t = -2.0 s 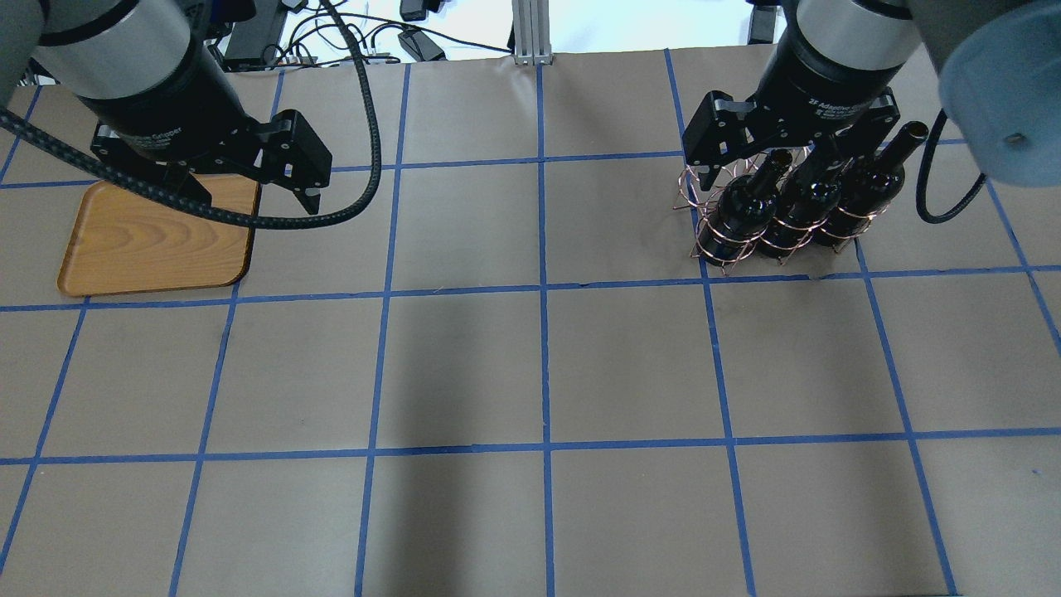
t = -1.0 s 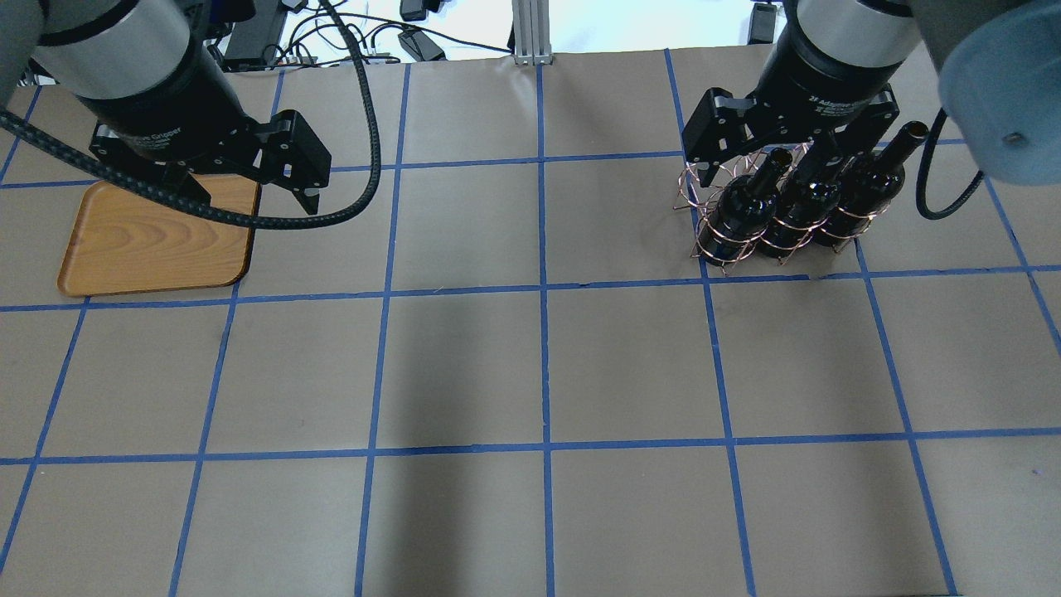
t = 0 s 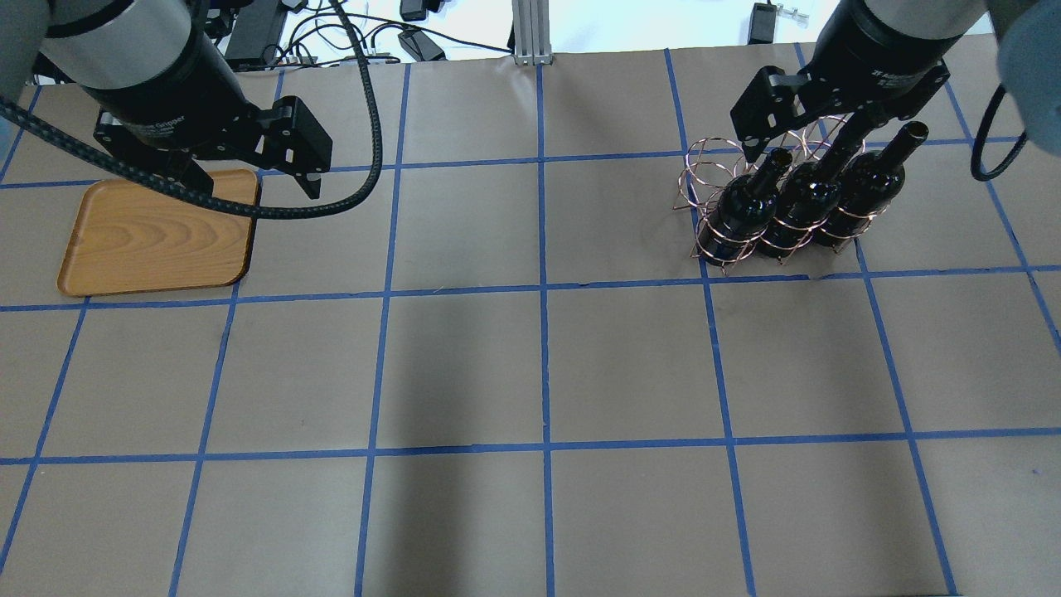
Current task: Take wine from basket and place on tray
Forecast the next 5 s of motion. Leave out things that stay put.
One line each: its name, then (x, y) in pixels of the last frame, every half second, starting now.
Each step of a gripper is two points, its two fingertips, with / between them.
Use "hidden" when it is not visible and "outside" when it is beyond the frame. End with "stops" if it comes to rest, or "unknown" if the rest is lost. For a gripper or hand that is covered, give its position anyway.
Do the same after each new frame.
dark wine bottle: (809, 194) (809, 194) (809, 194) (809, 194) (809, 194) (809, 194) (809, 194) (814, 190) (823, 183) (840, 172) (844, 181)
robot's right gripper: (749, 153)/(839, 142) (828, 147)/(910, 122) (841, 155)/(912, 126) (826, 162)/(888, 138) (817, 169)/(871, 152) (814, 175)/(863, 160) (826, 174)/(849, 166) (830, 169)/(852, 162) (847, 147)/(870, 140) (875, 142)/(901, 133) (892, 149)/(920, 140)

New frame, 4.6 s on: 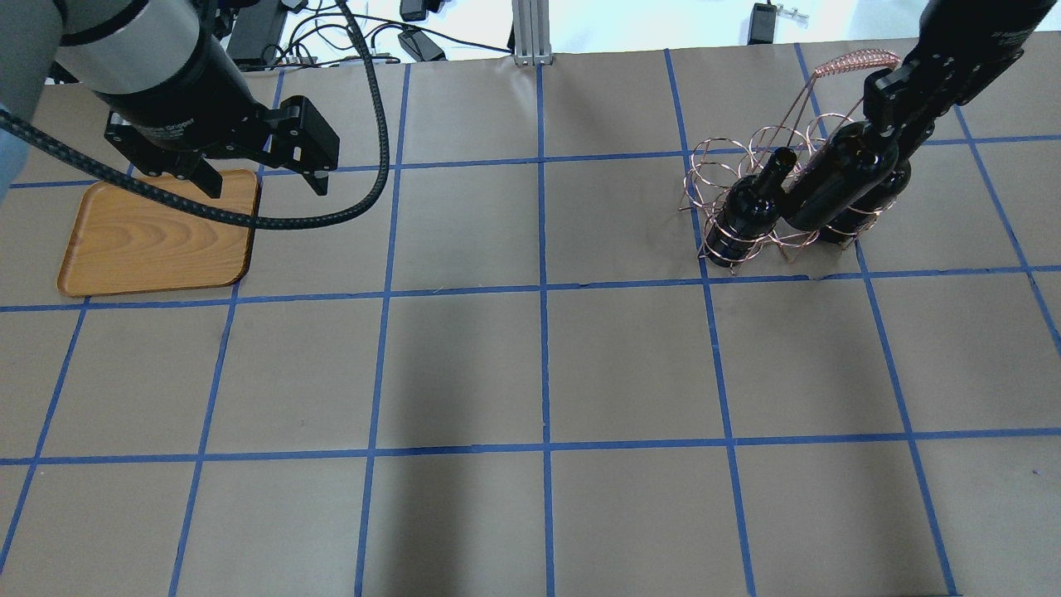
dark wine bottle: (844, 169) (844, 185) (809, 200) (701, 215) (593, 232) (509, 278) (475, 310) (466, 314) stops
robot's left gripper: (222, 188)/(319, 184) (222, 188)/(319, 184) (222, 188)/(319, 184) (221, 188)/(319, 184) (217, 187)/(315, 185) (216, 187)/(315, 185) (217, 188)/(315, 186) (218, 188)/(316, 186) (219, 188)/(317, 186) (239, 201)/(335, 194) (336, 242)/(427, 230)
robot's right gripper: (882, 144)/(908, 135) (894, 150)/(922, 141) (855, 156)/(885, 148) (744, 169)/(773, 162) (589, 201)/(617, 197) (493, 263)/(519, 260) (464, 294)/(490, 292) (452, 300)/(477, 298) (438, 273)/(498, 271) (518, 178)/(598, 177) (673, 127)/(757, 119)

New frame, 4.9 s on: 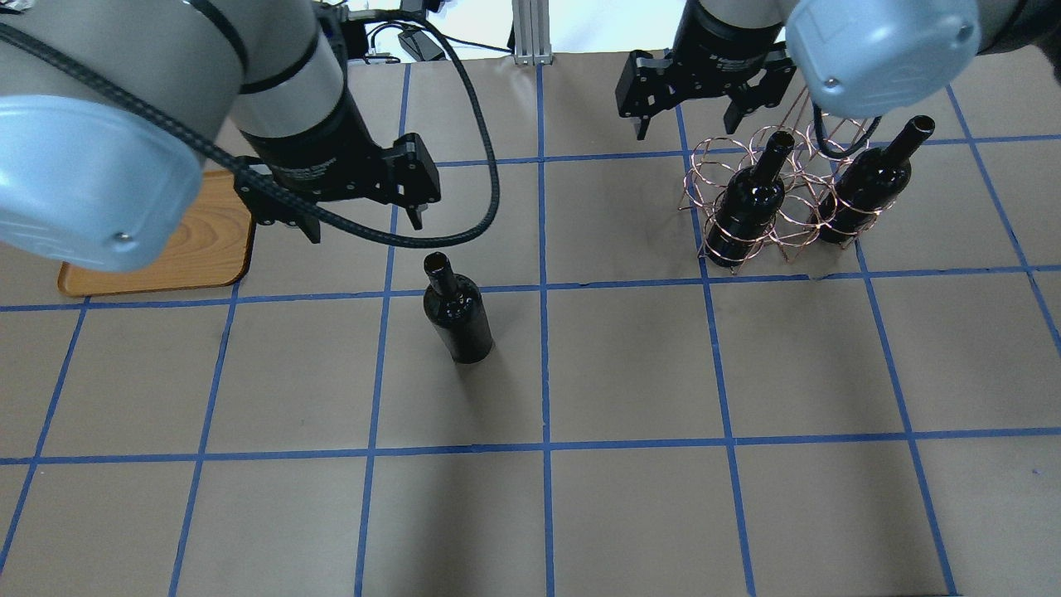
dark wine bottle: (458, 313) (458, 313) (458, 313) (458, 313) (458, 313) (458, 313) (458, 313) (458, 312) (409, 258) (287, 204) (164, 212)
robot's left gripper: (319, 233)/(411, 220) (378, 251)/(460, 245) (395, 251)/(473, 245) (409, 274)/(484, 265) (407, 273)/(481, 262) (413, 276)/(473, 266) (422, 278)/(461, 272) (428, 275)/(454, 271) (380, 221)/(408, 217) (224, 150)/(252, 148) (78, 154)/(106, 154)
robot's right gripper: (644, 131)/(727, 126) (753, 124)/(844, 107) (707, 162)/(793, 149) (700, 183)/(783, 168) stops

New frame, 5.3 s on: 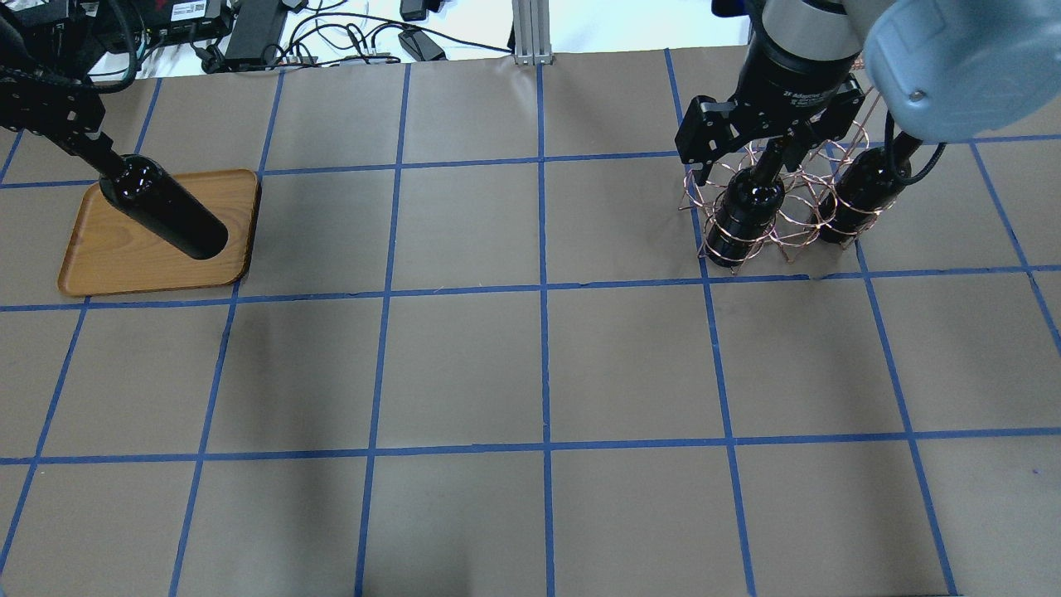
robot's left gripper: (75, 147)/(101, 147) (89, 139)/(113, 140) (78, 149)/(102, 150) (75, 161)/(98, 162) (77, 167)/(103, 168) (15, 158)/(79, 162) (76, 139)/(154, 137) (210, 183)/(304, 171) (222, 199)/(316, 187) (214, 172)/(305, 162) (211, 174)/(302, 164)

